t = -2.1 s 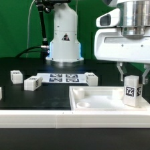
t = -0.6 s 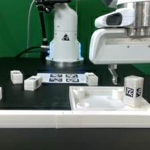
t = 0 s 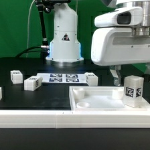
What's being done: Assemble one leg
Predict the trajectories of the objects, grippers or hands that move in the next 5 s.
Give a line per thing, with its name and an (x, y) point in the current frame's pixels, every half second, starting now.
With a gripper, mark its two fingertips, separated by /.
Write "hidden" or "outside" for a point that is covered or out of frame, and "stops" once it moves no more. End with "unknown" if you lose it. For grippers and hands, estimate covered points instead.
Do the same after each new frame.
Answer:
gripper: (121, 85)/(144, 82) (127, 84)/(137, 83) (125, 84)/(137, 83) (127, 84)/(140, 84) (128, 83)/(140, 85) (128, 83)/(141, 85) (119, 84)/(148, 85) (121, 85)/(148, 84) (124, 85)/(144, 83) (128, 85)/(138, 84) (129, 85)/(138, 84)

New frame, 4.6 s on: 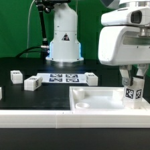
gripper: (129, 85)/(137, 84) (129, 85)/(139, 84) (128, 85)/(141, 84) (128, 84)/(142, 85) (129, 84)/(141, 85) (131, 83)/(140, 85) (125, 83)/(147, 86) (121, 85)/outside (122, 85)/outside (122, 86)/(148, 85) (129, 86)/(141, 85)

